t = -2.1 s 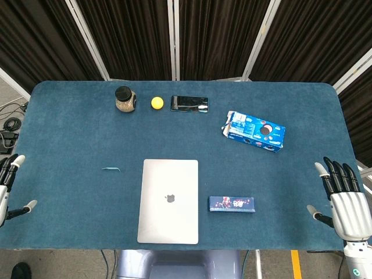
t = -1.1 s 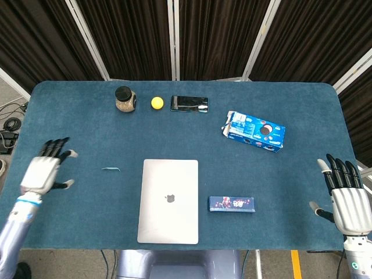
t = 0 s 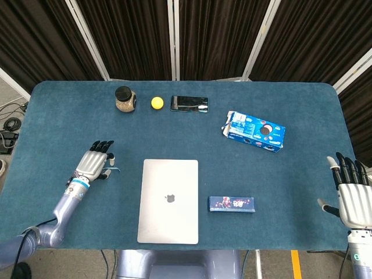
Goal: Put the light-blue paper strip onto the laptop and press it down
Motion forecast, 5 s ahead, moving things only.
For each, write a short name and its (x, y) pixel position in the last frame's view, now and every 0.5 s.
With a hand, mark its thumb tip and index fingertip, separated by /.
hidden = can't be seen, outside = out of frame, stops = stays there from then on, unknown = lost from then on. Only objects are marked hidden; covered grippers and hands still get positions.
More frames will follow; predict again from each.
light-blue paper strip: (112, 169) (113, 168) (123, 168) (145, 175) (156, 184) stops
left robot hand: (110, 170)/(112, 164) (110, 168)/(112, 165) (121, 167)/(124, 164) (145, 171)/(150, 167) (158, 179)/(167, 172) (154, 178)/(170, 160) (123, 168)/(137, 132) (69, 168)/(65, 124) (45, 179)/(33, 133) (44, 177)/(31, 131) (44, 176)/(30, 129)
right robot hand: (319, 200)/(328, 158) (319, 200)/(328, 158) (319, 199)/(329, 157) (321, 198)/(333, 156) (324, 197)/(336, 156) (323, 198)/(335, 156) (319, 199)/(329, 157) (299, 195)/(300, 157) (246, 187)/(236, 166) (192, 191)/(182, 182) (168, 196)/(162, 186)

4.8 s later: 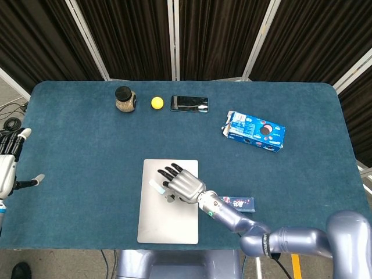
right robot hand: (169, 196)/(164, 185) (167, 197)/(160, 188) (167, 200)/(158, 191) (168, 201)/(160, 191) (169, 200)/(162, 191) (169, 200)/(164, 190) (169, 200)/(163, 190) (169, 200)/(163, 191) (171, 199)/(165, 190) stops

